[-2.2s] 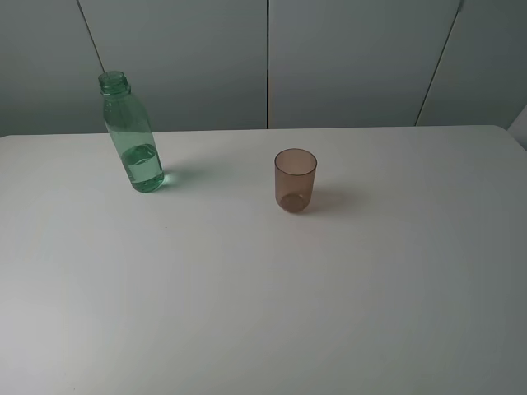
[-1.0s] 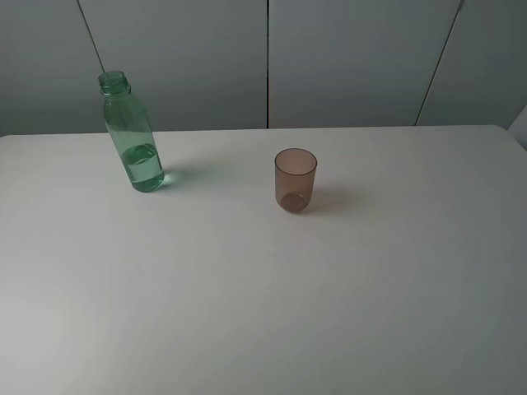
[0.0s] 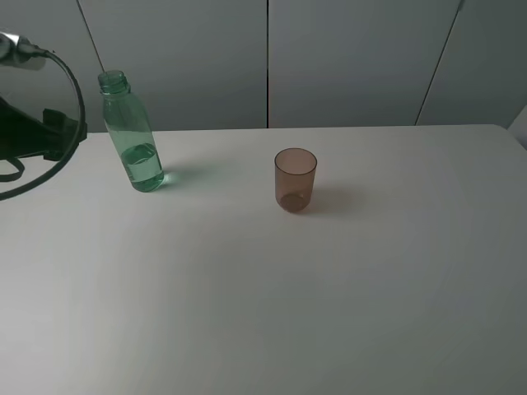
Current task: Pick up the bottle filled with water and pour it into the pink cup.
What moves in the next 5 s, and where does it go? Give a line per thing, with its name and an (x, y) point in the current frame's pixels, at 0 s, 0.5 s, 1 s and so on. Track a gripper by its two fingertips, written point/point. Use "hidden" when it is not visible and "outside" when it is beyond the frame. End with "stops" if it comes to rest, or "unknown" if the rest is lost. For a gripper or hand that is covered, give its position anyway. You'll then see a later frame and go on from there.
green transparent bottle: (132, 134) (132, 134) (132, 134) (132, 134) (132, 134) (132, 134) (133, 133) (144, 124) (179, 76) (228, 58) (263, 78)
black robot gripper: (86, 127)/(35, 126) (106, 143)/(55, 138) (126, 158)/(76, 149) (137, 158)/(89, 149) (144, 152)/(99, 144) (153, 148)/(109, 141) (163, 149)/(119, 141) (171, 142)/(130, 132) (205, 96)/(167, 77) (249, 76)/(216, 44) (271, 97)/(262, 58)

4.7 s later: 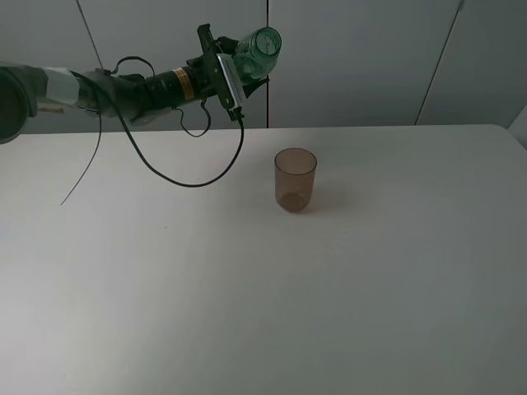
green transparent bottle: (249, 63) (270, 87) (275, 92) (281, 98) (282, 97) (281, 93) (280, 89) (281, 84) (283, 83) (288, 85) (289, 86)
black robot gripper: (268, 79)/(236, 43) (273, 105)/(275, 65) (273, 106)/(283, 68) (273, 107)/(291, 71) (273, 103)/(294, 69) (272, 98)/(292, 64) (273, 92)/(293, 60) (277, 86)/(295, 55) (282, 83)/(297, 54) (290, 84)/(304, 56) (292, 85)/(308, 59)

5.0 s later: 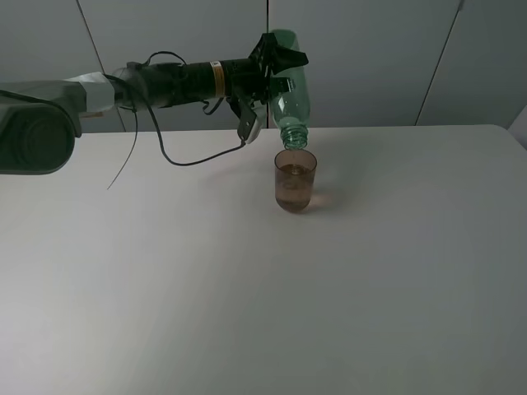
green transparent bottle: (289, 86) (291, 86) (266, 72) (199, 52) (163, 83) (128, 117) (118, 129) (118, 131) (117, 131) (115, 133) (112, 134)
black robot gripper: (292, 85)/(308, 59) (294, 85)/(309, 58) (279, 97)/(261, 65) (224, 76)/(184, 63) (190, 104)/(148, 94) (157, 134)/(113, 127) (148, 144)/(103, 138) (150, 148)/(100, 141) (152, 150)/(95, 143) (149, 160)/(91, 150) (144, 173)/(88, 158)

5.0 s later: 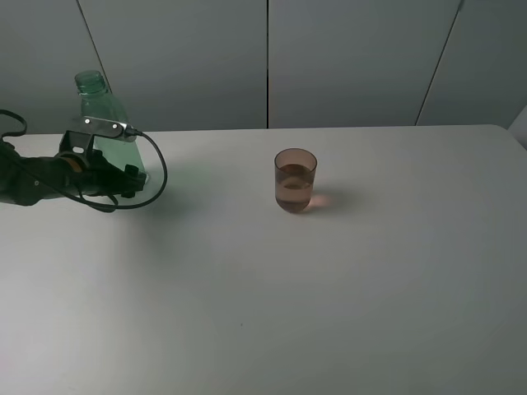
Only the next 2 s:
black robot gripper: (143, 174)/(88, 159) (119, 188)/(61, 168) outside outside outside

